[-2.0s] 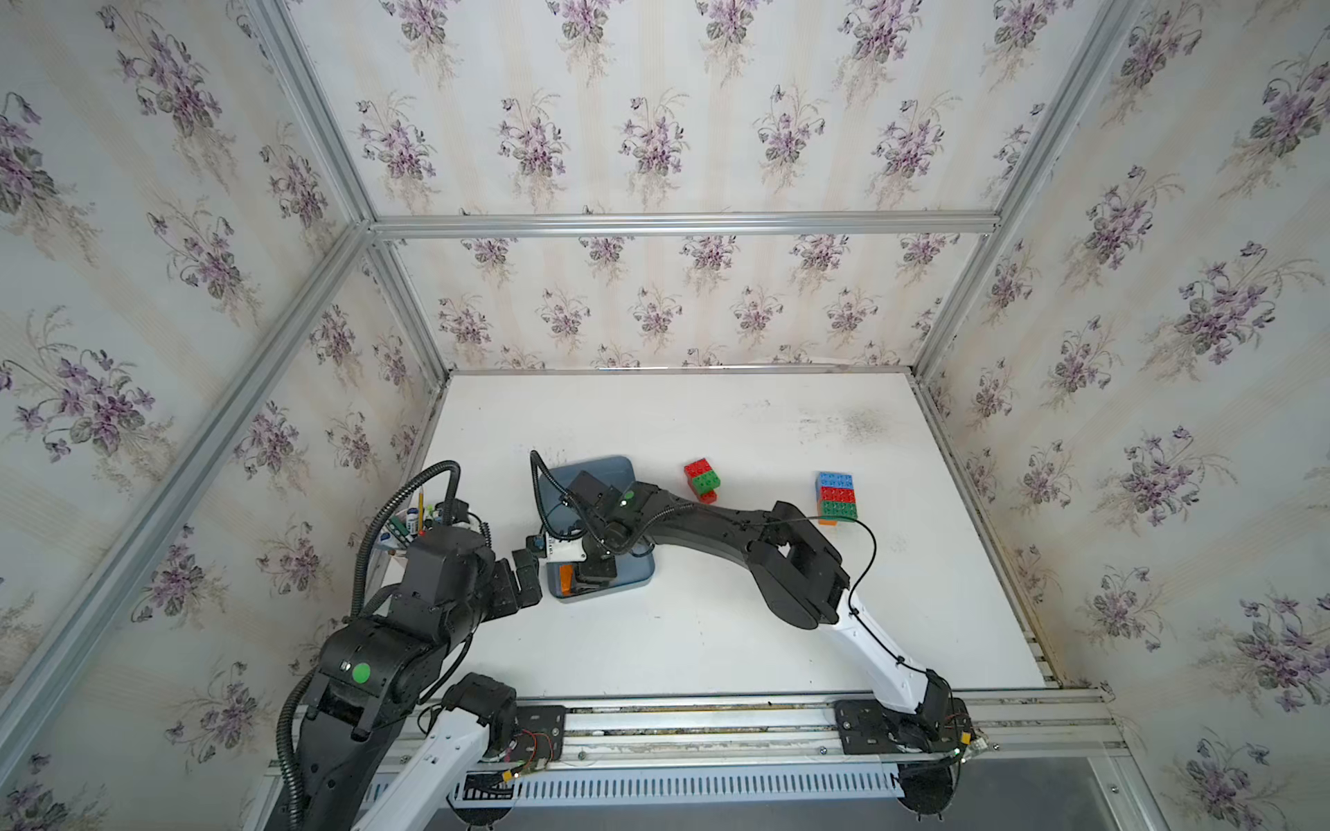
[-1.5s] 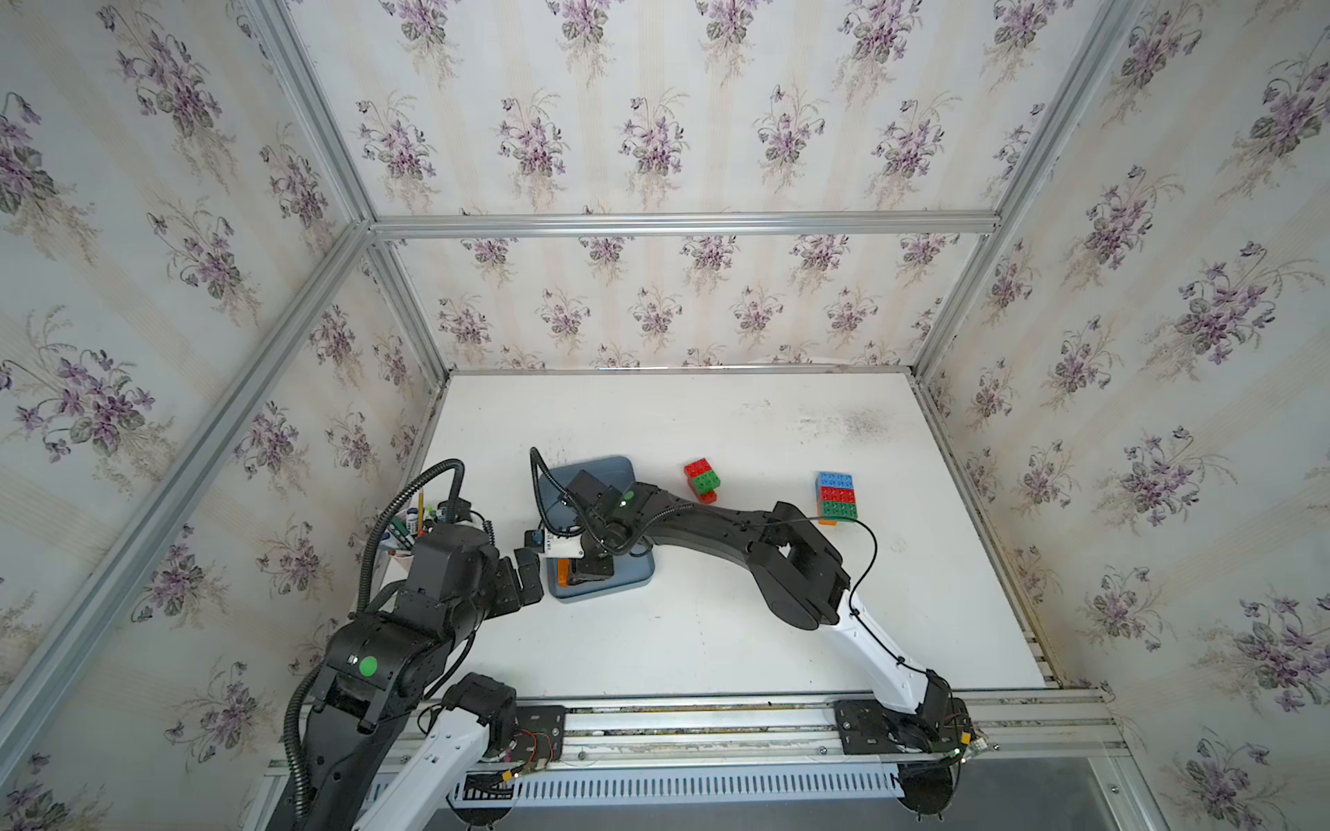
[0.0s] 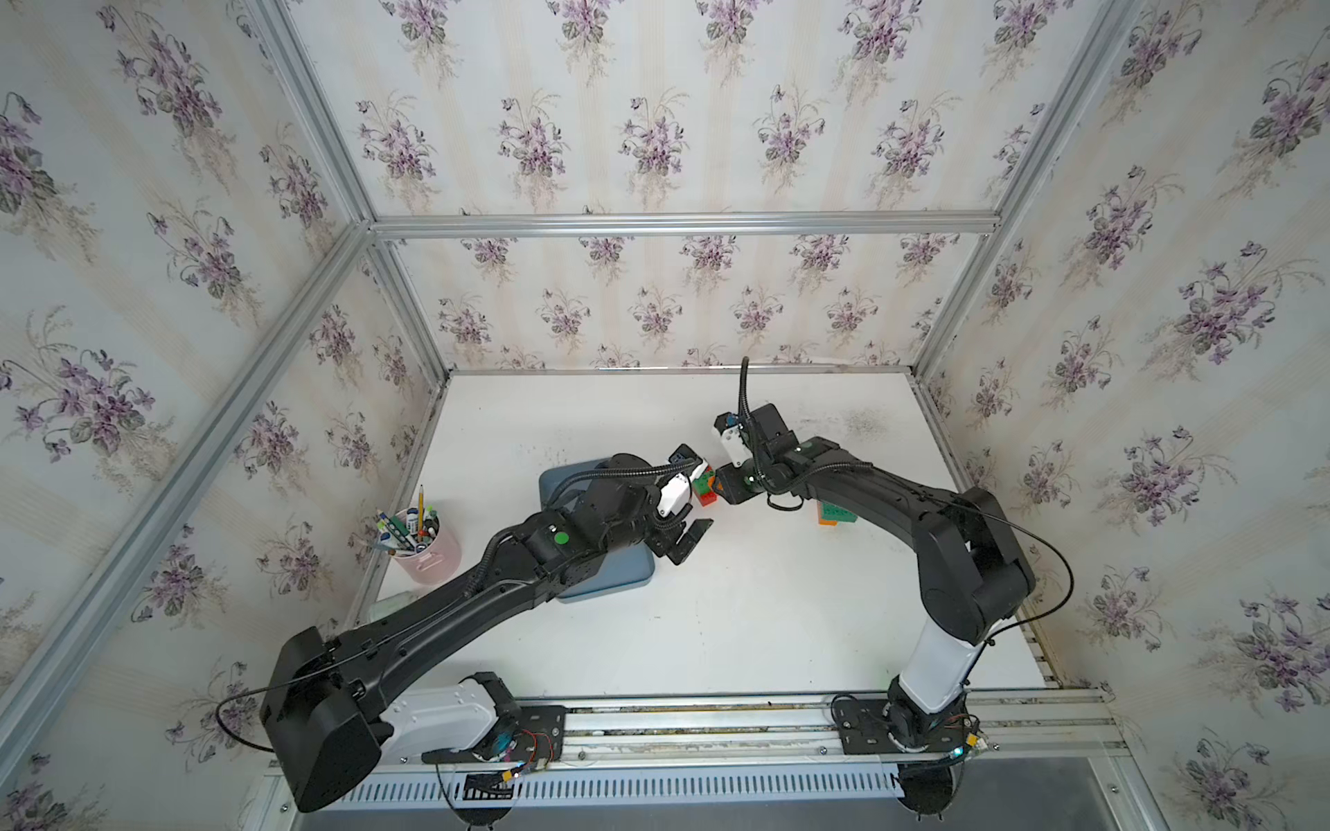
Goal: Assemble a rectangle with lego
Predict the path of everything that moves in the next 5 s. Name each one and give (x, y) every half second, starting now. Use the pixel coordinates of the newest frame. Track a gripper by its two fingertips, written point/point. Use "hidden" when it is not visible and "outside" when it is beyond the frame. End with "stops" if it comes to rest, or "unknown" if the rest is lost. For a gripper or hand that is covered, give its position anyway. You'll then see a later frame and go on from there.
robot's left gripper: (668, 480)/(710, 523) (651, 464)/(698, 500) (648, 463)/(695, 498) (647, 463)/(694, 498) (646, 465)/(693, 499) (646, 465)/(693, 499) (646, 465)/(693, 499) (646, 465)/(693, 499) (634, 458)/(683, 488) stops

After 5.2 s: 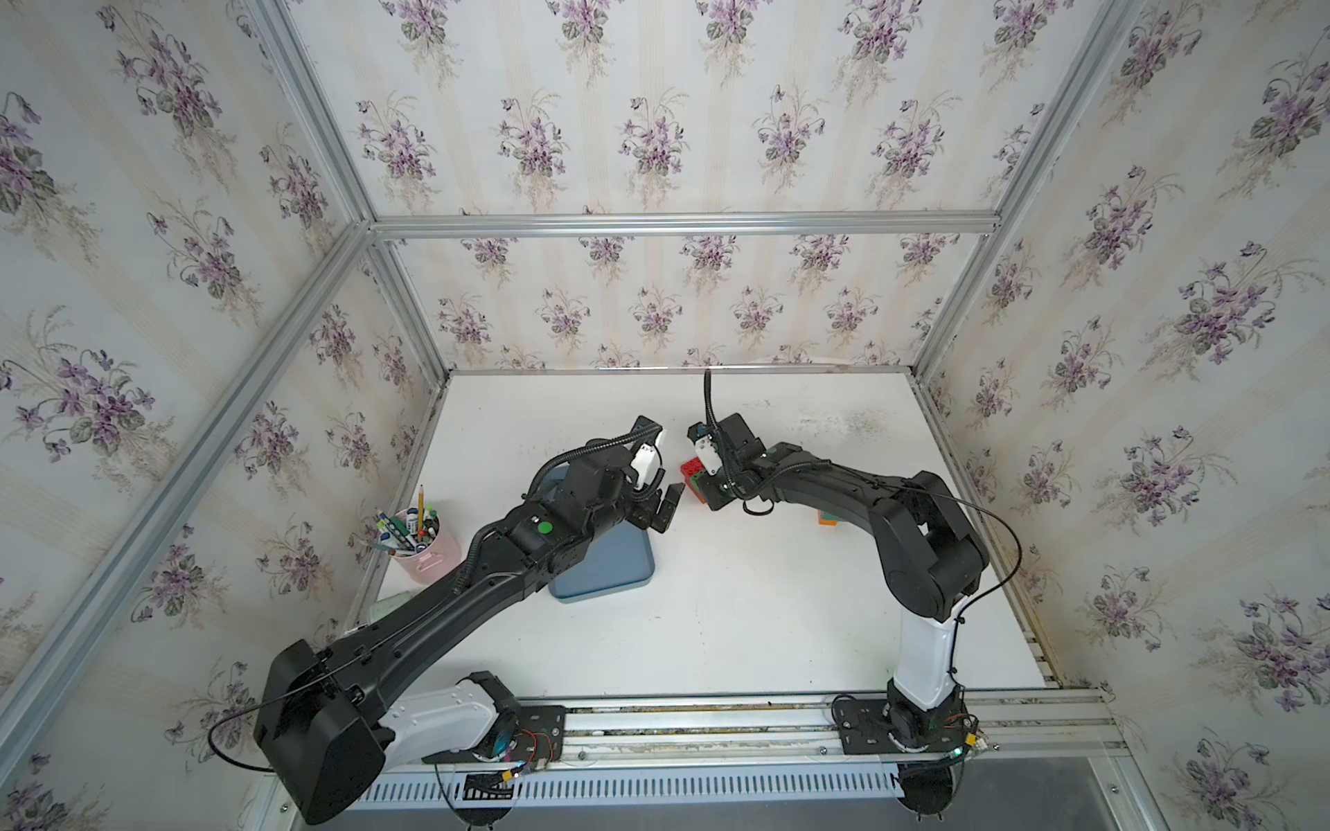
orange lego brick: (706, 494) (706, 494) (711, 499) (714, 499) (715, 500) (717, 503) (719, 505) stops
robot's left gripper: (632, 458)/(682, 487) (631, 458)/(681, 486) (630, 457)/(680, 485) (601, 465)/(653, 489) (640, 508)/(679, 545) (649, 523)/(686, 561) (645, 522)/(683, 559) (641, 517)/(680, 554) (624, 503)/(668, 540) stops
robot's right gripper: (704, 489)/(710, 486) (704, 490)/(709, 487) (702, 485)/(727, 470) (726, 495)/(755, 478) (713, 496)/(739, 477) (708, 497)/(731, 476) (710, 510)/(732, 490) (720, 499)/(743, 475) (740, 517)/(741, 483) (742, 527)/(738, 495) (732, 522)/(729, 490)

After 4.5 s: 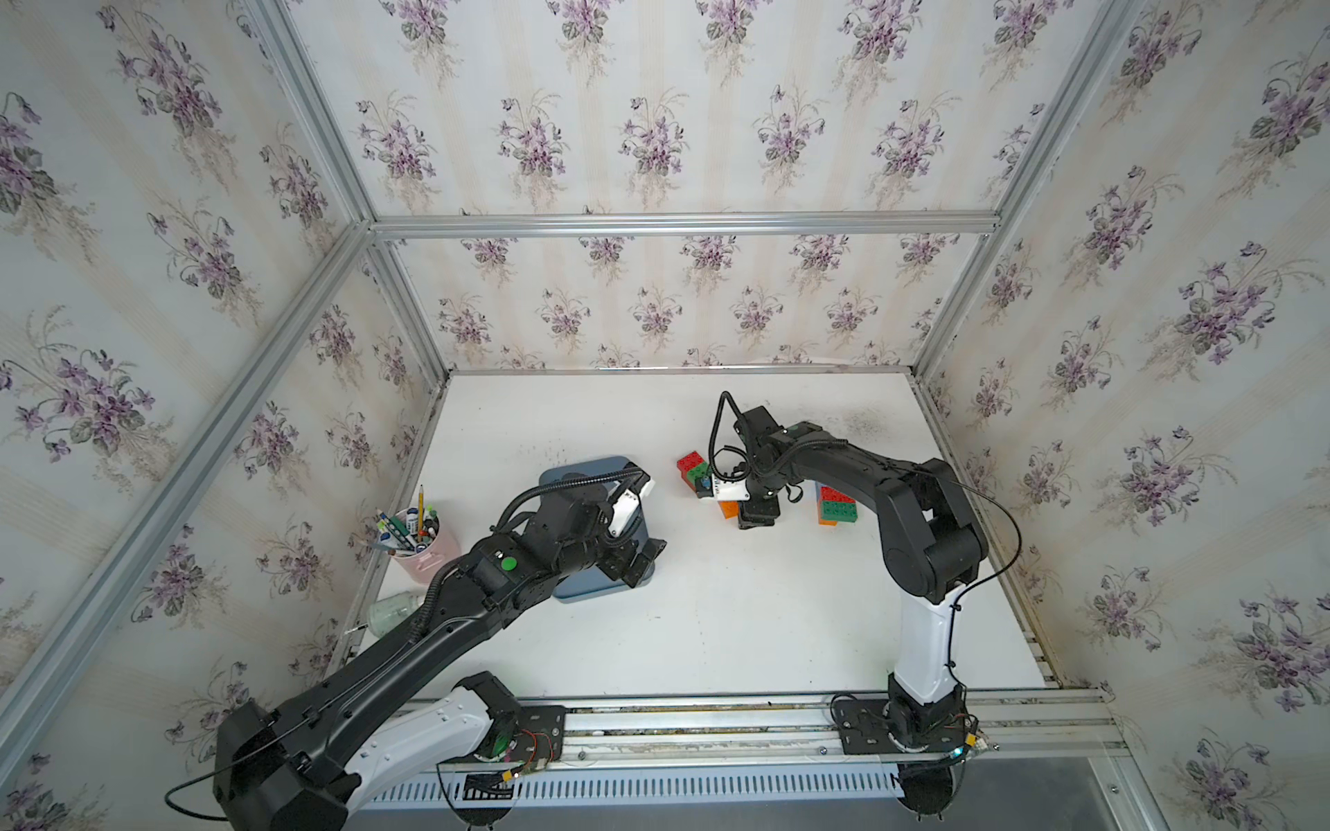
orange lego brick: (731, 507) (729, 507) (727, 504) (723, 490) (702, 478) stops
robot's right gripper: (742, 527)/(738, 495) (732, 522)/(729, 490) (731, 519)/(729, 498) (724, 503)/(728, 482) (694, 481)/(708, 467) (697, 494)/(713, 483) (704, 499)/(720, 488) stops

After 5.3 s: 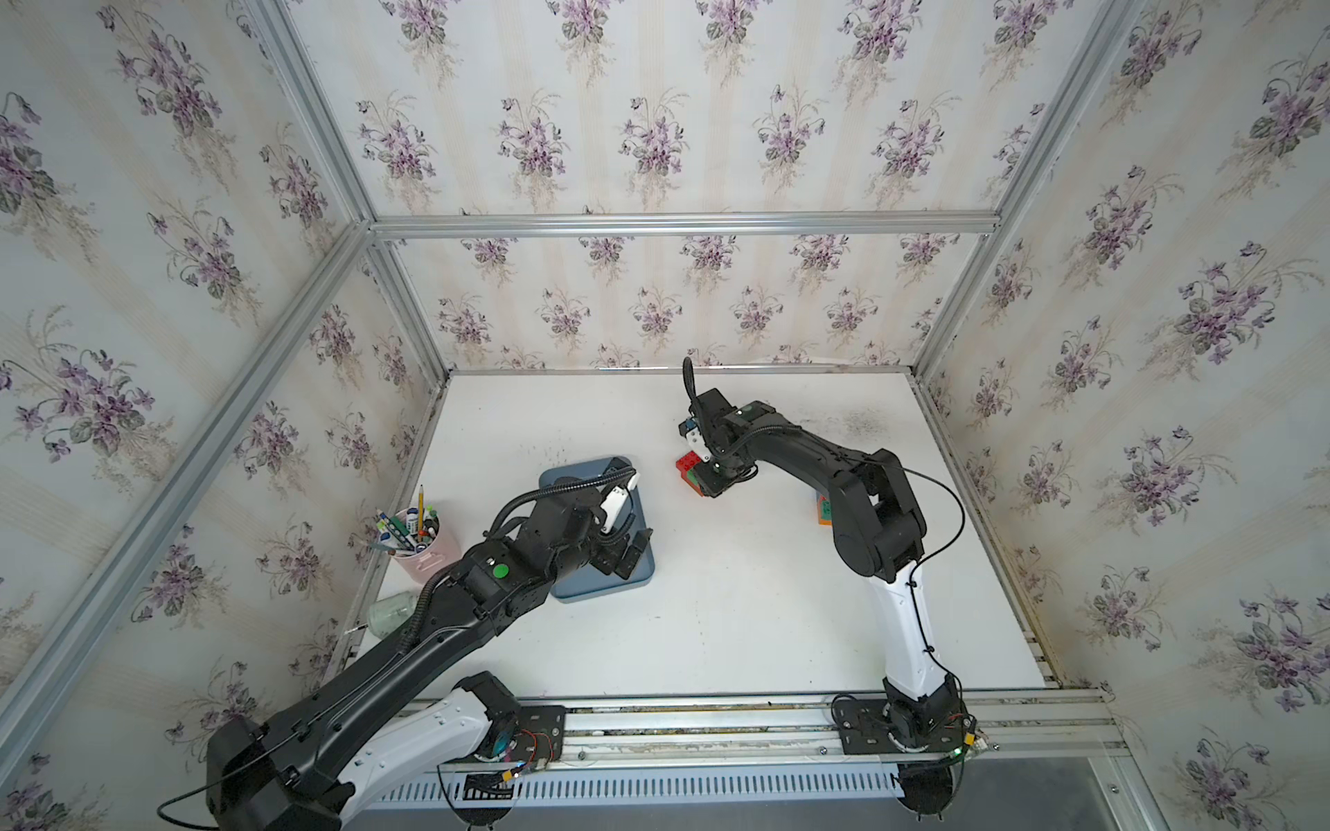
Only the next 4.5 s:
robot's left gripper: (601, 499)/(650, 532) (601, 499)/(650, 532) (601, 499)/(650, 532) (601, 499)/(649, 532) (600, 499)/(649, 532) (600, 499)/(649, 532) (565, 482)/(622, 505) (486, 484)/(547, 483) (500, 488)/(555, 487) (506, 489)/(556, 488)
robot's right gripper: (706, 492)/(723, 480) (707, 492)/(723, 480) (707, 491)/(723, 479) (707, 491)/(724, 478) (707, 494)/(726, 479) (700, 492)/(735, 465) (733, 438)/(777, 416) (840, 462)/(894, 459) (840, 474)/(891, 476) (831, 488)/(877, 487)

